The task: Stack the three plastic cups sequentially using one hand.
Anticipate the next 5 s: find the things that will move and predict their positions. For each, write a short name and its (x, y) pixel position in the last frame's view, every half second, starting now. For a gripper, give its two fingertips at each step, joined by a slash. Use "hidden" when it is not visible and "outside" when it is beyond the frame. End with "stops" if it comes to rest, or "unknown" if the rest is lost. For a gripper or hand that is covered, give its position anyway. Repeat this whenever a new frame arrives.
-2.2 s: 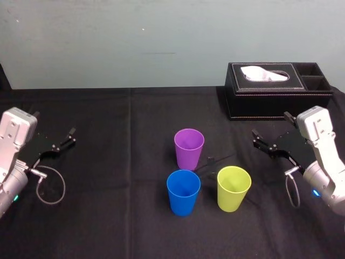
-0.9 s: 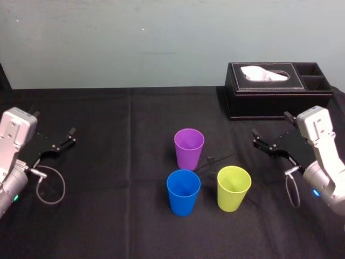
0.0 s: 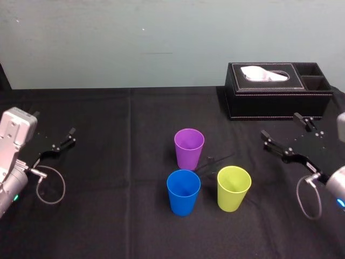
robot's right gripper: (262, 130)/(292, 114) (264, 152)/(292, 131) (255, 189)/(280, 164) (244, 213)/(267, 187) (237, 214)/(260, 190) (229, 208)/(252, 185) (225, 195)/(248, 174) (218, 189)/(242, 168) (209, 186)/(232, 165) (209, 185)/(231, 166) (211, 183)/(229, 167)

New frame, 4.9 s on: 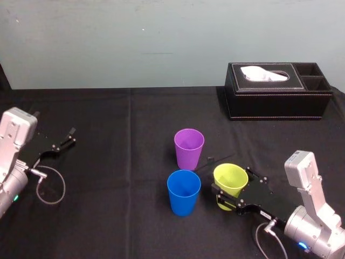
lime green plastic cup: (230, 186) (230, 186) (234, 172) (237, 158) (235, 143) (217, 133) (201, 128) (194, 127) (190, 124) stops
robot's right gripper: (211, 183)/(229, 167) (211, 183)/(229, 167) (211, 182)/(230, 165) (222, 165)/(243, 149) (213, 136)/(236, 120) (191, 124)/(214, 109) (181, 123)/(203, 109) (175, 122)/(197, 108) (172, 118)/(193, 105) stops

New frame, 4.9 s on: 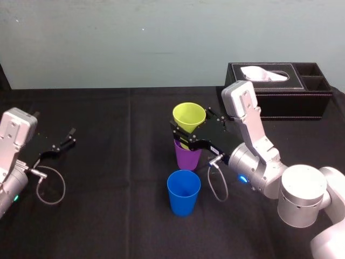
lime green plastic cup: (189, 125) (189, 126) (188, 127) (188, 134) (189, 145) stops
robot's right gripper: (170, 120)/(192, 106) (171, 120)/(192, 108) (170, 121)/(190, 109) (168, 122)/(192, 108) (167, 124)/(194, 107) (174, 127)/(202, 108) (191, 151)/(219, 128) (197, 182)/(223, 157) (190, 202)/(213, 177) (184, 209)/(207, 183) (176, 206)/(199, 181)

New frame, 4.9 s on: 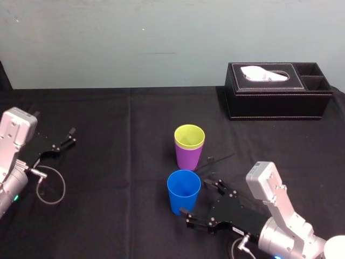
blue plastic cup: (183, 192) (183, 192) (183, 192) (185, 191) (184, 190) (184, 188) (190, 167) (195, 141) (198, 122) (196, 118) (193, 117)
robot's right gripper: (178, 207)/(201, 182) (170, 200)/(192, 175) (164, 196)/(187, 171) (165, 194)/(185, 173) (166, 192)/(183, 174) (166, 189)/(183, 171) (168, 170)/(187, 152) (176, 137)/(197, 121) (179, 119)/(200, 104) (177, 116)/(198, 102) (175, 115)/(195, 102)

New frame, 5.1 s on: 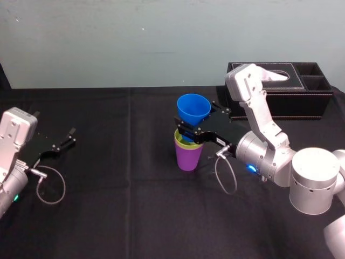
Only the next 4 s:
blue plastic cup: (193, 117) (193, 119) (192, 125) (191, 132) (189, 140) stops
robot's right gripper: (175, 115)/(195, 102) (174, 118)/(194, 104) (174, 121)/(194, 108) (173, 124)/(193, 111) (171, 126)/(197, 109) (172, 124)/(199, 106) (198, 120)/(227, 103) (233, 136)/(262, 119) (238, 142)/(266, 125)

